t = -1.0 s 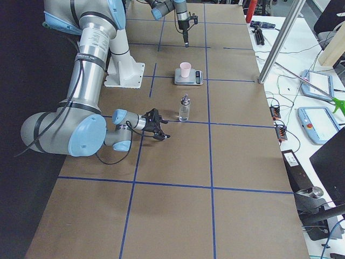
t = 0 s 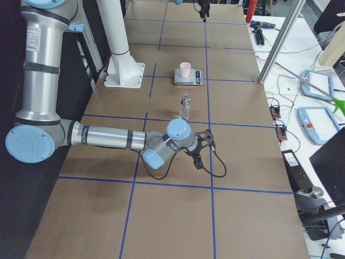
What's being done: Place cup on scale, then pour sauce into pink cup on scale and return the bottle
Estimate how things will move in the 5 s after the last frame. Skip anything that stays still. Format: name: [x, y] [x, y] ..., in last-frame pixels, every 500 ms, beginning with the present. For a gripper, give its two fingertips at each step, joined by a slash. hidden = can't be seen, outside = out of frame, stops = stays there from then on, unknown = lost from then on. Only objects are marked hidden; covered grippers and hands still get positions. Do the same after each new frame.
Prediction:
robot's left gripper: [209, 19]/[205, 23] [213, 2]/[210, 7] outside outside outside outside outside/[206, 1] outside/[206, 2] [206, 0]/[205, 5] stops
robot's right gripper: [198, 149]/[202, 165] [204, 157]/[211, 175] [198, 165]/[205, 184] [196, 165]/[200, 185] [198, 163]/[202, 182] [200, 158]/[205, 177] [202, 157]/[207, 176] [200, 159]/[205, 178] [197, 159]/[202, 178] stops

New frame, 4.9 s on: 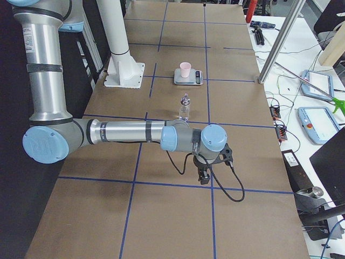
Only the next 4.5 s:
robot's left gripper: [206, 3]/[205, 8] outside/[206, 4] outside/[207, 2] outside/[207, 2] outside/[205, 2] outside/[202, 2] stops

